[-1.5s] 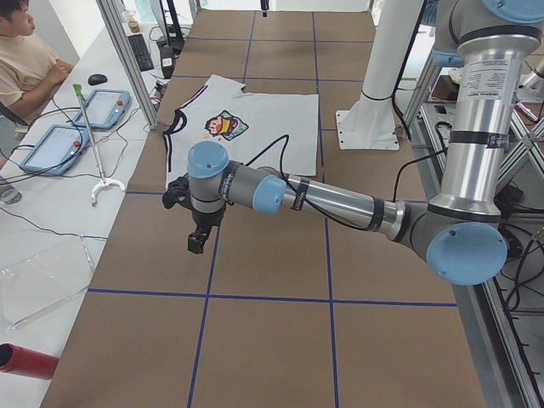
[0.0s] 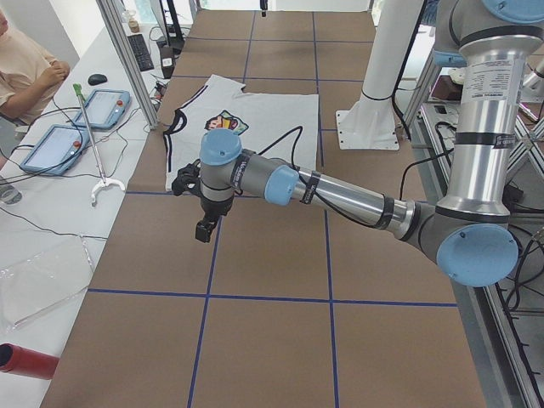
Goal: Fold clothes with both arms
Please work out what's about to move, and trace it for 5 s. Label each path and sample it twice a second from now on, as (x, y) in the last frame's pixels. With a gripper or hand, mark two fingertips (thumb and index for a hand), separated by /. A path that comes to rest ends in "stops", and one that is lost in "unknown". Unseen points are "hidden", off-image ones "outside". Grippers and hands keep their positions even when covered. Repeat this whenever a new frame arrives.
human hand on the left: (60, 65)/(68, 69) (44, 51)/(48, 52) (28, 38)/(29, 36) (12, 25)/(9, 20) (9, 25)/(6, 19) (7, 25)/(4, 19) (16, 31)/(14, 27) (37, 46)/(39, 43) (59, 61)/(64, 59) (60, 63)/(66, 62) (60, 65)/(67, 66)
human hand on the right: (61, 63)/(66, 68) (61, 64)/(66, 69) (60, 65)/(66, 70) (60, 65)/(65, 71) (59, 65)/(65, 71) (59, 65)/(65, 71) (59, 64)/(63, 68) (61, 62)/(60, 63) (62, 60)/(56, 58) stops
robot's left gripper: (206, 239)/(222, 216) (206, 238)/(222, 214) (204, 233)/(221, 210) (203, 231)/(220, 208) (204, 232)/(220, 209) (204, 226)/(220, 203) (204, 224)/(219, 201) stops
robot's right gripper: (265, 18)/(267, 13) (265, 18)/(267, 12) (265, 18)/(267, 12) (265, 20)/(266, 13) (252, 32)/(255, 25) (227, 51)/(231, 44) (213, 67)/(218, 60) (208, 75)/(214, 69) (210, 78)/(216, 73) (212, 78)/(216, 75) (213, 77)/(213, 77)

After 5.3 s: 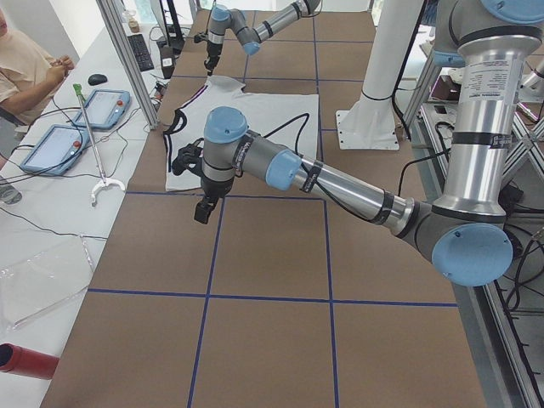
robot's left gripper: (204, 221)/(220, 198) (204, 221)/(220, 198) (204, 220)/(220, 197) (199, 215)/(214, 192) (184, 197)/(195, 174) (185, 185)/(192, 165) (171, 190)/(177, 171) (172, 193)/(176, 181) (173, 191)/(176, 184) (174, 183)/(174, 183) (180, 158)/(180, 158)
robot's right gripper: (211, 77)/(211, 77) (206, 93)/(206, 93) (197, 97)/(197, 97) (193, 100)/(198, 96) (196, 90)/(205, 84) (212, 75)/(220, 71) (228, 63)/(235, 60) (232, 60)/(239, 58) stops

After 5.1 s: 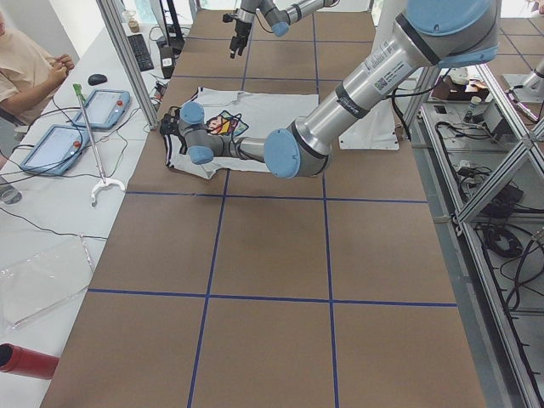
robot's left gripper: (185, 149)/(185, 149) (188, 138)/(188, 138) (185, 142)/(185, 140) (184, 141)/(187, 127) (205, 132)/(208, 114) (235, 128)/(239, 108) (250, 130)/(254, 110) (255, 127)/(259, 107) stops
robot's right gripper: (233, 60)/(240, 57) (233, 61)/(240, 58) (232, 62)/(239, 59) (233, 62)/(241, 59) (255, 69)/(263, 64) (286, 76)/(294, 70) (304, 87)/(314, 83) (308, 95)/(318, 90) (311, 98)/(321, 92) stops

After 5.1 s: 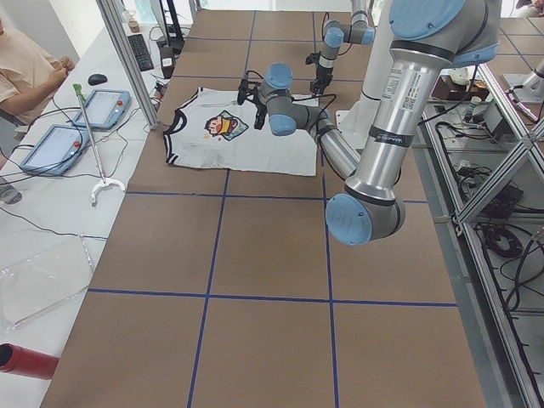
human hand on the left: (60, 70)/(65, 71) (61, 69)/(68, 71) (62, 68)/(69, 70) (60, 65)/(68, 66) (52, 60)/(58, 59) (47, 58)/(53, 56) (48, 59)/(54, 57) (47, 58)/(53, 56) (46, 57)/(51, 54) stops
human hand on the right: (63, 60)/(58, 63) (61, 61)/(54, 63) (61, 61)/(53, 63) (61, 58)/(55, 60) (52, 50)/(48, 48) (47, 45)/(44, 40) stops
robot's left gripper: (256, 126)/(260, 106) (256, 127)/(260, 107) (264, 129)/(266, 109) (299, 140)/(295, 121) (315, 157)/(308, 141) (315, 168)/(307, 152) (315, 177)/(307, 162) (317, 179)/(309, 165) (316, 178)/(311, 169) (313, 170)/(313, 170) (316, 151)/(316, 151)
robot's right gripper: (313, 99)/(321, 95) (317, 98)/(318, 97) (318, 96)/(318, 96) (321, 93)/(321, 93) (318, 91)/(318, 91) (316, 90)/(316, 90) stops

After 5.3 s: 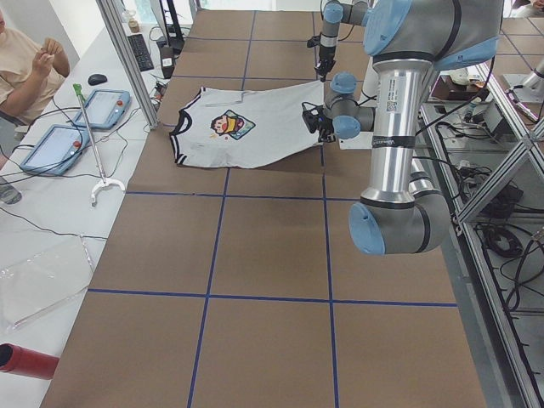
white printed T-shirt: (247, 125) (249, 123) (239, 125) (228, 127) (225, 127) (223, 127) stops
human hand on the left: (45, 54)/(52, 54) (45, 54)/(52, 54) (44, 54)/(51, 54) (43, 53)/(50, 54) (46, 55)/(53, 56) (49, 58)/(56, 59) (52, 61)/(59, 62) (54, 62)/(60, 63) (56, 63)/(62, 65) (54, 62)/(60, 64) (50, 61)/(56, 61)
human hand on the right: (46, 45)/(43, 39) (46, 44)/(43, 38) (44, 42)/(40, 35) (42, 41)/(38, 32) (44, 41)/(41, 32) (47, 41)/(44, 32) (51, 43)/(50, 35) (61, 52)/(66, 52) (71, 62)/(82, 69) (68, 61)/(77, 67) (59, 56)/(62, 56)
robot's left gripper: (319, 142)/(319, 142) (321, 133)/(321, 132) (289, 128)/(288, 128) (242, 136)/(242, 136) (216, 139)/(216, 139) (198, 148)/(198, 148) (191, 155)/(191, 154) (184, 162)/(185, 154) (188, 160)/(189, 152) (191, 158)/(193, 149) (191, 157)/(193, 148)
robot's right gripper: (322, 83)/(322, 83) (323, 75)/(323, 75) (289, 73)/(289, 73) (248, 70)/(248, 70) (227, 69)/(227, 69) (217, 79)/(217, 79) (214, 82)/(215, 82) (207, 77)/(212, 74) (232, 83)/(237, 80) (251, 89)/(258, 86) (259, 93)/(265, 90)

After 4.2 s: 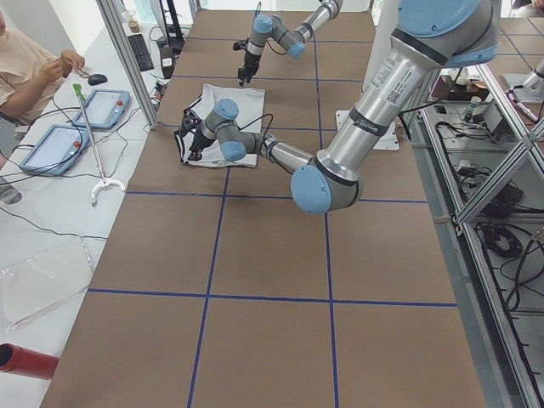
white printed T-shirt: (221, 127) (221, 127) (221, 127) (228, 125) (242, 120) (257, 116) (279, 112) (300, 109) stops
human hand on the left: (56, 63)/(62, 65) (53, 62)/(59, 63) (49, 60)/(55, 60) (47, 59)/(53, 58) (47, 59)/(53, 58) (46, 58)/(53, 57) (46, 57)/(53, 57) (46, 55)/(53, 55) stops
human hand on the right: (74, 65)/(88, 75) (65, 60)/(72, 64) (56, 54)/(57, 53) (51, 51)/(48, 48) (48, 51)/(45, 48) (46, 50)/(42, 48) (45, 49)/(40, 46) (45, 47)/(40, 43) (45, 46)/(39, 39) stops
robot's left gripper: (190, 160)/(191, 151) (191, 157)/(193, 148) (191, 157)/(193, 148) (193, 156)/(194, 147) (197, 152)/(198, 143) (211, 140)/(212, 130) (232, 128)/(231, 116) (264, 135)/(260, 117) (287, 144)/(282, 126) (294, 155)/(288, 138) (294, 156)/(288, 140)
robot's right gripper: (241, 86)/(247, 84) (255, 90)/(262, 88) (259, 93)/(266, 90) (262, 93)/(263, 92) (268, 87)/(268, 87) (299, 79)/(299, 79) (344, 75)/(344, 75) (333, 76)/(339, 70) (292, 66)/(304, 60) (278, 65)/(290, 59) (276, 66)/(287, 60)

